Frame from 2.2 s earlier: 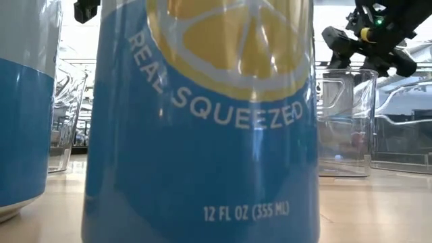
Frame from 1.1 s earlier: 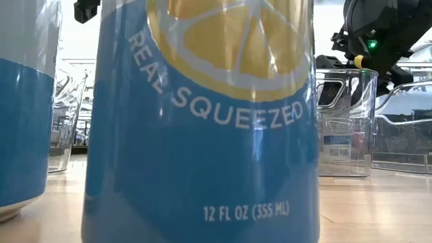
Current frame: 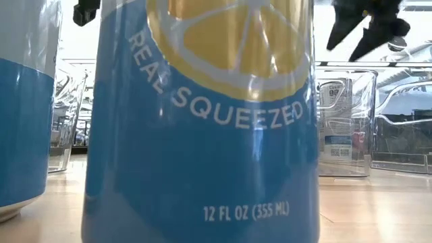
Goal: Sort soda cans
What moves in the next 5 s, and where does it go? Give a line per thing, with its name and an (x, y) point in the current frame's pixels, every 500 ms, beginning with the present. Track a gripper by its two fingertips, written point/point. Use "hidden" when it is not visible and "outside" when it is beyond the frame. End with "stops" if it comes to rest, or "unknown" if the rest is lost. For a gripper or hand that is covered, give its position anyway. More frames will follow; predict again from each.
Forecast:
clear plastic bin: (49, 116) (49, 116) (49, 116) (49, 116) (49, 116) (57, 116) (77, 116) (92, 119) (105, 120) (115, 121) (125, 121)
robot's left gripper: (137, 4)/outside (116, 28)/(118, 15) (72, 62)/(67, 50) (38, 57)/(25, 42) (20, 86)/(2, 77) (10, 110)/(5, 109) (49, 114)/(49, 114) (75, 118)/(75, 119) (108, 119)/(108, 119) (107, 116)/(107, 116) (110, 121)/(111, 121)
robot's right gripper: (327, 50)/(348, 61) outside/(354, 17) outside/(357, 16) outside/(354, 16) outside/(352, 16) outside/(352, 16) outside/(352, 17) outside/(352, 16) outside/(351, 16) stops

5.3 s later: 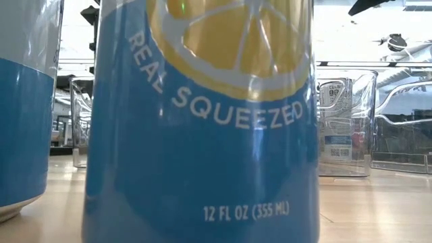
robot's left gripper: (116, 121)/(117, 121) (114, 120)/(115, 120) (116, 120)/(123, 120) (111, 113)/(125, 111) (127, 74)/(138, 69) (132, 48)/(139, 42) (141, 44)/(144, 40) (145, 40)/(149, 36) (146, 39)/(150, 35) (151, 34)/(155, 29) (151, 34)/(155, 29)
robot's right gripper: outside/(349, 14) outside/(349, 14) outside/(350, 14) outside/(349, 14) outside/(342, 6) outside/(323, 11) (284, 9)/(308, 25) (303, 44)/(331, 53) (311, 62)/(336, 68) (297, 89)/(318, 93) (291, 108)/(312, 111)

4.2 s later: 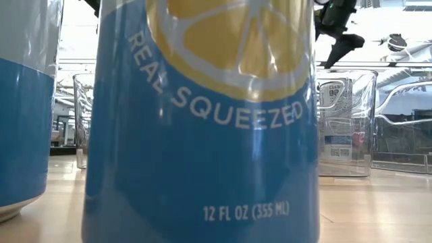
slim white Celsius can: hidden hidden hidden hidden (315, 50) (358, 22) (381, 58) (385, 78) (379, 95) (373, 114) (371, 121)
robot's right gripper: (302, 62)/(324, 70) (291, 99)/(312, 102) (291, 114)/(311, 116) (292, 108)/(305, 110) (316, 34)/(328, 39) outside/(382, 6) (382, 44)/(403, 52) (369, 59)/(389, 67) (358, 71)/(378, 76) (354, 98)/(373, 102) (353, 103)/(375, 106)

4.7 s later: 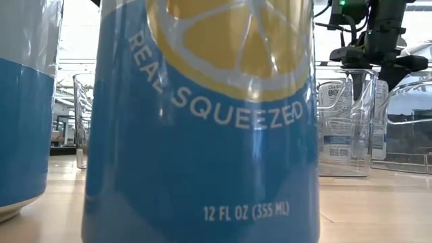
robot's right gripper: (354, 100)/(374, 103) (352, 106)/(375, 108) (350, 103)/(373, 105) (358, 88)/(382, 91) (340, 52)/(359, 62) (314, 40)/(328, 50) (309, 36)/(324, 48) (302, 28)/(317, 43) (287, 19)/(302, 34) (268, 23)/(283, 38) (264, 32)/(283, 49)

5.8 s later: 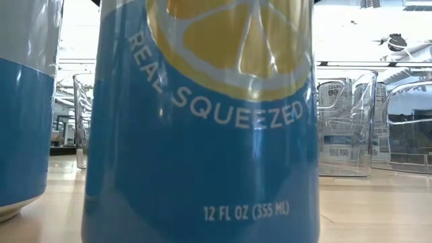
slim white Celsius can: hidden hidden hidden hidden hidden (317, 3) (342, 19) (385, 44) (384, 83) (369, 105) (365, 113)
robot's right gripper: (236, 66)/(256, 79) (225, 89)/(244, 96) (229, 105)/(248, 109) (234, 109)/(246, 112) (263, 45)/(275, 51) outside/(323, 2) outside (375, 10)/(394, 24) (369, 60)/(390, 66) (352, 79)/(371, 82) (349, 88)/(366, 90)

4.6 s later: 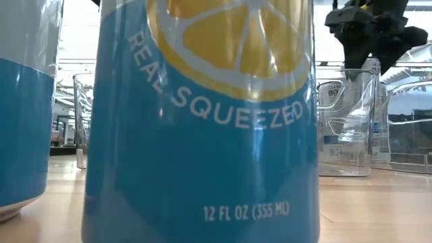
slim white Celsius can: (366, 108) (365, 113) (366, 114) (369, 116) (369, 118) stops
robot's right gripper: (348, 80)/(366, 84) (349, 88)/(366, 90) (348, 88)/(367, 90) (346, 87)/(367, 89) (340, 71)/(363, 78) (346, 34)/(368, 50) outside outside outside outside outside

